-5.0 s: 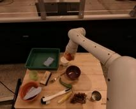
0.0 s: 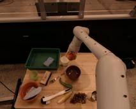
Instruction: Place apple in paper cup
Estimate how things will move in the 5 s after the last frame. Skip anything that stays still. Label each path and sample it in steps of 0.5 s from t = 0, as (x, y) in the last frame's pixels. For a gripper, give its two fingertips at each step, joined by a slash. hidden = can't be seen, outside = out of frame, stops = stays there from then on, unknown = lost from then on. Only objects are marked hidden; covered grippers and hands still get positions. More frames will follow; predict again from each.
red apple: (71, 56) (71, 56) (72, 56) (72, 56) (72, 56) (72, 56) (72, 56) (70, 56) (67, 55) stops
robot's right gripper: (70, 59)/(69, 59) (71, 59)/(69, 59) (71, 59)/(70, 59) (71, 59)/(70, 59) (71, 59)/(70, 59) (71, 59)/(70, 59) (71, 59)/(70, 59) (68, 59)/(67, 58) (67, 58)/(65, 58) (70, 59)/(61, 57) (72, 59)/(60, 56)

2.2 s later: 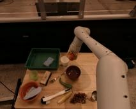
red apple: (72, 56) (72, 56) (72, 56) (69, 56) (67, 55) (67, 55) (66, 56) (66, 58) (66, 60) stops
robot's right gripper: (71, 59)/(70, 59) (71, 59)/(70, 59) (71, 59)/(69, 59) (67, 58)/(66, 58) (68, 59)/(63, 58) (71, 59)/(60, 57) (72, 59)/(60, 56) (73, 59)/(60, 56) stops

